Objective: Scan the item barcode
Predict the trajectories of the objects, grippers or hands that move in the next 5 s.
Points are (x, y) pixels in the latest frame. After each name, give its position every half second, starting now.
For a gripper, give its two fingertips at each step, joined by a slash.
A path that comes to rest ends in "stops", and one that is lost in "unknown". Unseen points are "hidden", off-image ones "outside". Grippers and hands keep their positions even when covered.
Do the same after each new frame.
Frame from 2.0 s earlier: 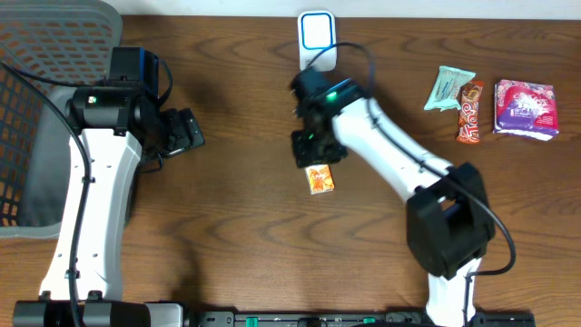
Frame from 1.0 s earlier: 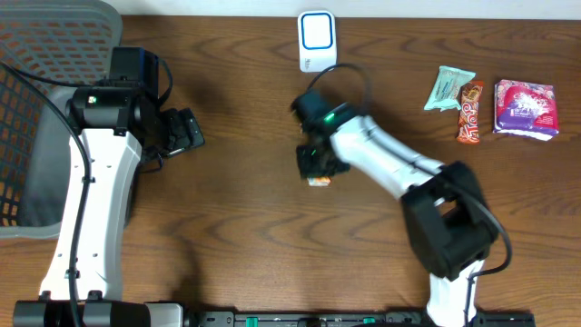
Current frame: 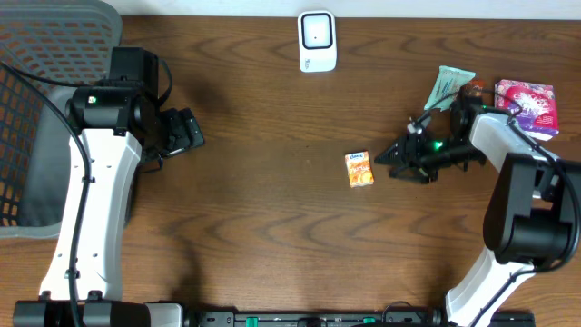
small orange packet: (359, 169) (354, 170) (349, 172) (321, 148) (310, 135) (319, 30) hidden hidden hidden (485, 95) (485, 95)
right gripper: (375, 161)/(389, 174) (361, 166)/(370, 174) (348, 172)/(351, 174) (321, 148)/(323, 151) (310, 135)/(311, 138) (319, 32)/(323, 34) (307, 13)/(314, 13) (317, 11)/(324, 11) (361, 29)/(371, 29) (470, 80)/(494, 82) (456, 82)/(502, 89)

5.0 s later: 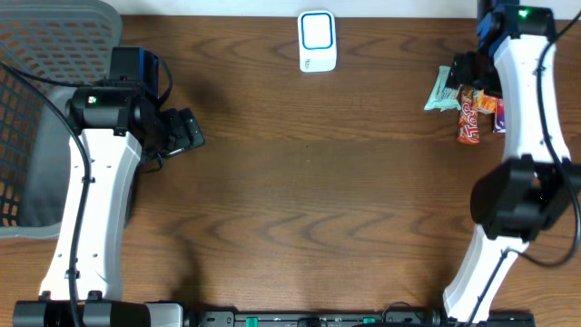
right gripper: (456, 82)/(502, 89) (429, 93)/(486, 98) (409, 181)/(468, 183) (407, 213)/(469, 214) (419, 222)/(483, 221) (430, 231)/(497, 229) (432, 241)/(496, 238) (437, 235)/(499, 233) (426, 212)/(488, 205) (412, 192)/(470, 182) (407, 186)/(463, 179)

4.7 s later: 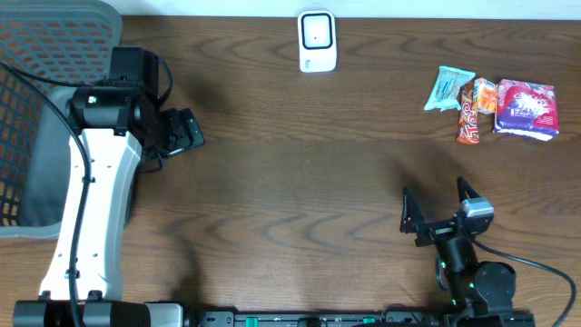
left gripper: (193, 130)/(147, 144) (193, 130)/(147, 144) (193, 130)/(147, 144) (193, 130)/(147, 144) (193, 130)/(147, 144) (193, 130)/(147, 144) (193, 130)/(147, 144) (193, 130)/(147, 144) (193, 134)/(147, 147) (200, 157)/(152, 170) (207, 173)/(156, 177)

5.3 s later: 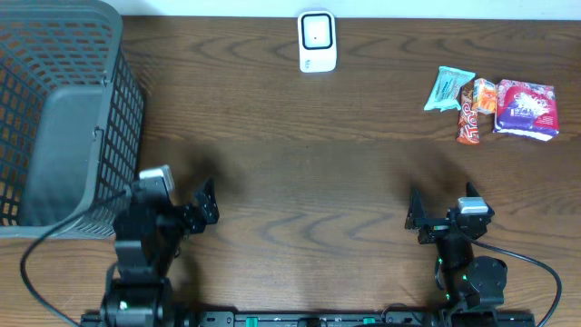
left gripper: (211, 178)/(158, 174) (213, 185)/(164, 184) (202, 184)/(150, 182) (199, 184)/(146, 184) stops

